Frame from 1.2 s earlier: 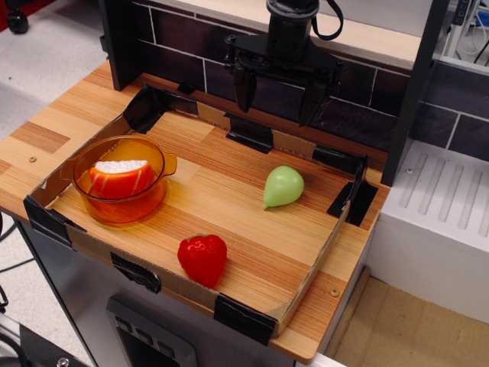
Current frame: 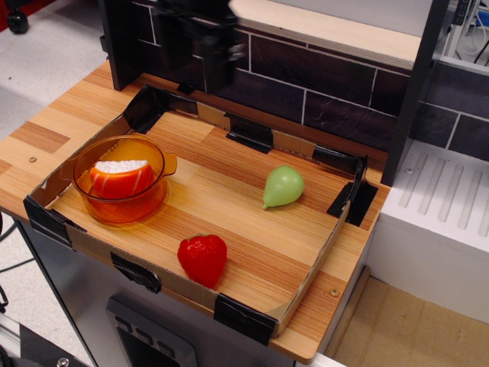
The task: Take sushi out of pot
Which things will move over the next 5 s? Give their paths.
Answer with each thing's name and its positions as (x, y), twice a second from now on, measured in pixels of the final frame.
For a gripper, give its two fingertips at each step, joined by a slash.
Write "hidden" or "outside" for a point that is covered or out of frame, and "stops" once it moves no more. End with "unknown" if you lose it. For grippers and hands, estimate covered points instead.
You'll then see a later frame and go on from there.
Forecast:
salmon sushi toy: (121, 178) (121, 178) (121, 178) (120, 176) (118, 174) (119, 143) (120, 90) (207, 116) (260, 198) (281, 242) (285, 255)
black robot gripper: (178, 67)/(217, 92) (151, 84)/(152, 122) (129, 116)/(118, 155) (121, 146)/(110, 181) (121, 164)/(113, 193) (122, 135)/(113, 160) (125, 82)/(115, 106) (212, 108)/(202, 132) (266, 192)/(254, 218) (280, 231)/(284, 261) (278, 229)/(302, 264)

